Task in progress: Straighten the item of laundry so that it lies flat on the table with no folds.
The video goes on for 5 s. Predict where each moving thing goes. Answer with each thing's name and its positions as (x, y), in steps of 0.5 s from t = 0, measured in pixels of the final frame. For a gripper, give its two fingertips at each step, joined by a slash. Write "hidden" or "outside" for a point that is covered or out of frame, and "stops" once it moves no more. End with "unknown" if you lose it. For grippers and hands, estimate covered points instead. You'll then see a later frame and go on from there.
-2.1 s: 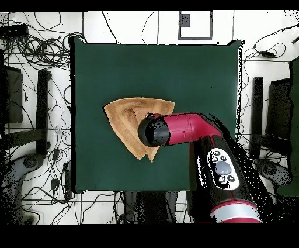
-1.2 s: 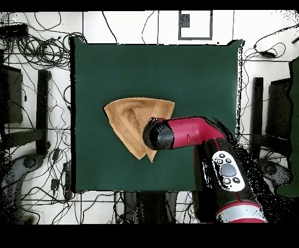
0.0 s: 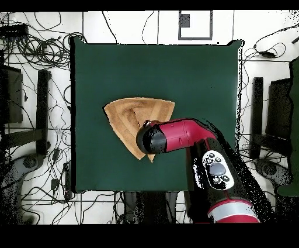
gripper: (155, 124)/(164, 127) (155, 125)/(164, 128) (155, 125)/(164, 128) (156, 125)/(164, 129) (157, 126)/(166, 129) (154, 124)/(163, 126) (157, 125)/(165, 128) (158, 131)/(167, 134) (159, 138)/(167, 142) (158, 138)/(166, 144) (157, 129)/(164, 135)

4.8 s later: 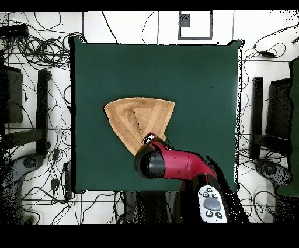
gripper: (157, 135)/(165, 141) (156, 128)/(163, 133) (157, 131)/(164, 137) (157, 133)/(164, 139) (157, 133)/(163, 139) (155, 133)/(162, 138) (158, 135)/(158, 135) (158, 135)/(158, 135) (159, 134)/(159, 134) (163, 128)/(163, 128) (162, 118)/(162, 118)

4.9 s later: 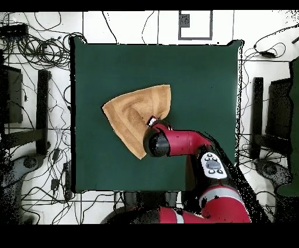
orange towel: (140, 117) (139, 115) (139, 113) (138, 111) (138, 110) (138, 110) (137, 110) (137, 110) (138, 109) (137, 107) (134, 103)
gripper: (162, 118)/(162, 118) (161, 111)/(161, 111) (160, 105)/(160, 105) (158, 97)/(158, 97) (158, 97)/(158, 97) (156, 99)/(156, 99) (154, 97)/(154, 97) (154, 96)/(154, 96) (154, 95)/(154, 95) (150, 91)/(158, 87) (147, 83)/(154, 79)

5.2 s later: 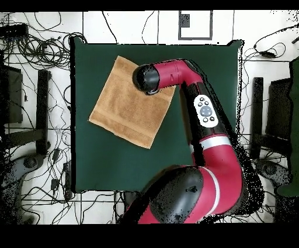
gripper: (142, 79)/(150, 75) (128, 77)/(136, 72) (116, 77)/(125, 72) (123, 67)/(133, 62) (138, 67)/(148, 63) (144, 71)/(154, 67) (143, 74)/(153, 70) (139, 75)/(148, 70) (136, 71)/(145, 66) (139, 71)/(148, 67) (140, 75)/(149, 71)

